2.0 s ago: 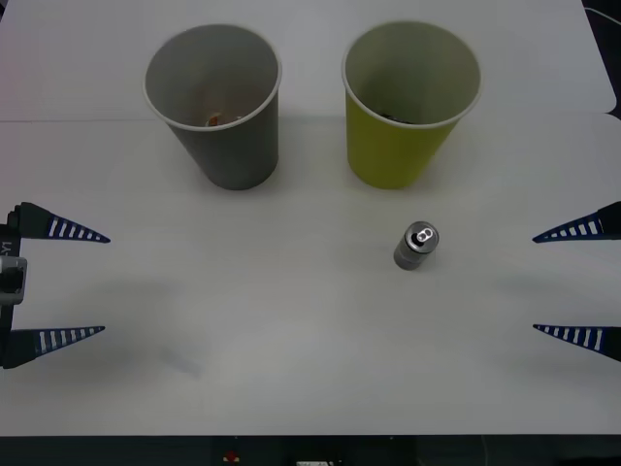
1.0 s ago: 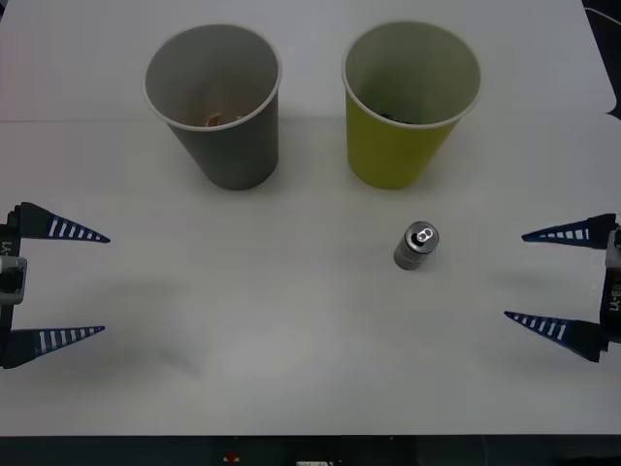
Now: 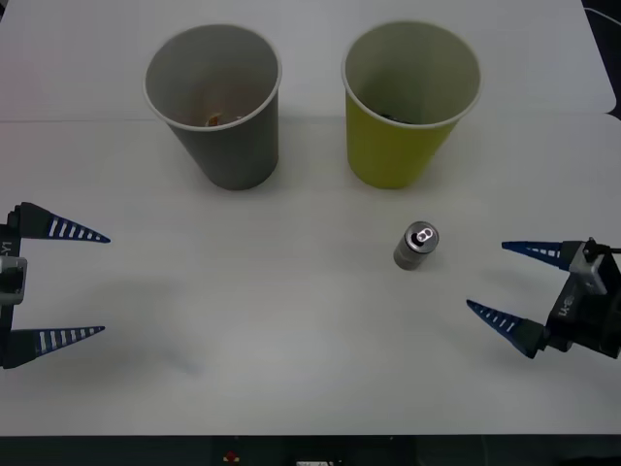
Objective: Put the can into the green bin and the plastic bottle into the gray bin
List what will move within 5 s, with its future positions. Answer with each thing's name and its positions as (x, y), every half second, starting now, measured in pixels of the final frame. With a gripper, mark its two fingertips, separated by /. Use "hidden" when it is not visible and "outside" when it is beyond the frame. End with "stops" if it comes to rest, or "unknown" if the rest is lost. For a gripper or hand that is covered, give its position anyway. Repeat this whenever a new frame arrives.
small dark drink can with silver top: (416, 246) (416, 246) (416, 246) (416, 246) (417, 246) (420, 247) (424, 249) (434, 249) (459, 247) (473, 223) (487, 199)
robot's right gripper: (471, 300)/(503, 248) (448, 298)/(485, 252) (423, 290)/(460, 249) (400, 277)/(438, 239) (385, 266)/(423, 230) (392, 257)/(413, 237) (401, 248)/(404, 246) (421, 247)/(423, 244) (444, 245)/(446, 242) (458, 234)/(459, 231) (475, 218)/(477, 215)

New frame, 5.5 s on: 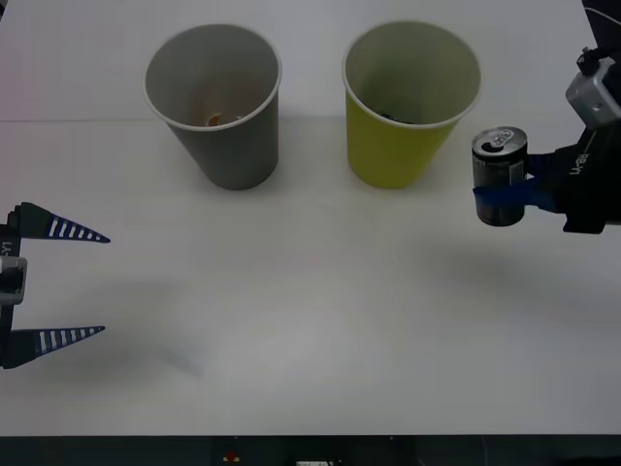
small dark drink can with silver top: (500, 177) (485, 111) (469, 53) (448, 39) (441, 41) hidden hidden hidden hidden hidden hidden
robot's right gripper: (482, 183)/(484, 179) (473, 120)/(475, 116) (457, 60)/(460, 57) (433, 40)/(436, 38) (422, 49)/(441, 34) (415, 64)/(455, 27) (439, 87)/(474, 42) (481, 147)/(503, 84) (513, 205)/(524, 131) (533, 254)/(536, 176) (554, 287)/(556, 207)

